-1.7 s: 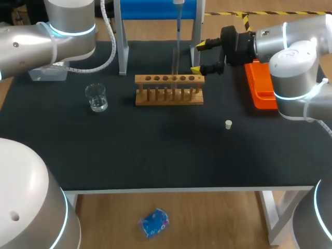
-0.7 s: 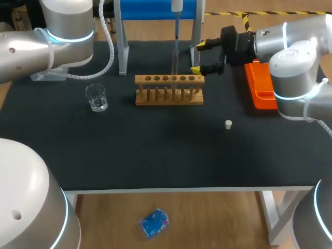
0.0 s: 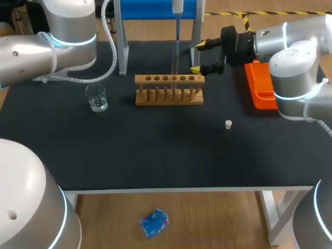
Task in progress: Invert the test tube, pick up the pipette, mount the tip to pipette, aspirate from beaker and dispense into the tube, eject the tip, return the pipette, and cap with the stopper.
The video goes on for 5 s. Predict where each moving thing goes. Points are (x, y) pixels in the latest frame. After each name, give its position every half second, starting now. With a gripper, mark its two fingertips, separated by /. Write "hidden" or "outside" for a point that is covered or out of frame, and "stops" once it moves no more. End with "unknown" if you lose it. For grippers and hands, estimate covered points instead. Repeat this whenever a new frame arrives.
white and blue pipette: (178, 10) (178, 10) (177, 11) (177, 12) (177, 12) (177, 13) (177, 13) (176, 14) stops
translucent blue pipette tip: (177, 48) (177, 50) (177, 52) (176, 53) (177, 55) (177, 56) (177, 56) (176, 56) (175, 57) stops
robot's left gripper: outside outside outside outside outside outside outside outside outside outside outside/(180, 1)

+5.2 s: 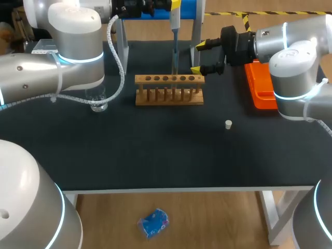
robot's right gripper: (190, 69)/(194, 50) (194, 60)/(200, 39) (203, 32)/(208, 9) (203, 7)/outside (203, 2)/outside outside outside outside outside outside outside

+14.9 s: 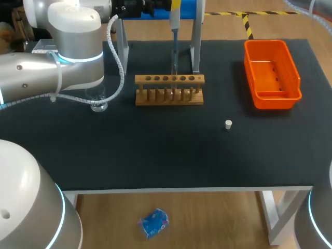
robot's right gripper: outside outside (200, 3)/outside (200, 40)/(203, 19) (200, 55)/(205, 34) (200, 66)/(205, 45) stops

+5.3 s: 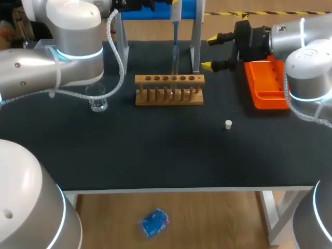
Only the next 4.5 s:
white and blue pipette: (176, 12) (176, 12) (176, 11) (176, 11) (177, 10) (177, 10) (177, 9) (176, 8) (173, 7) (168, 7)
translucent blue pipette tip: (175, 53) (175, 52) (175, 50) (174, 49) (175, 48) (175, 47) (175, 45) (174, 41) (171, 39) (166, 38)

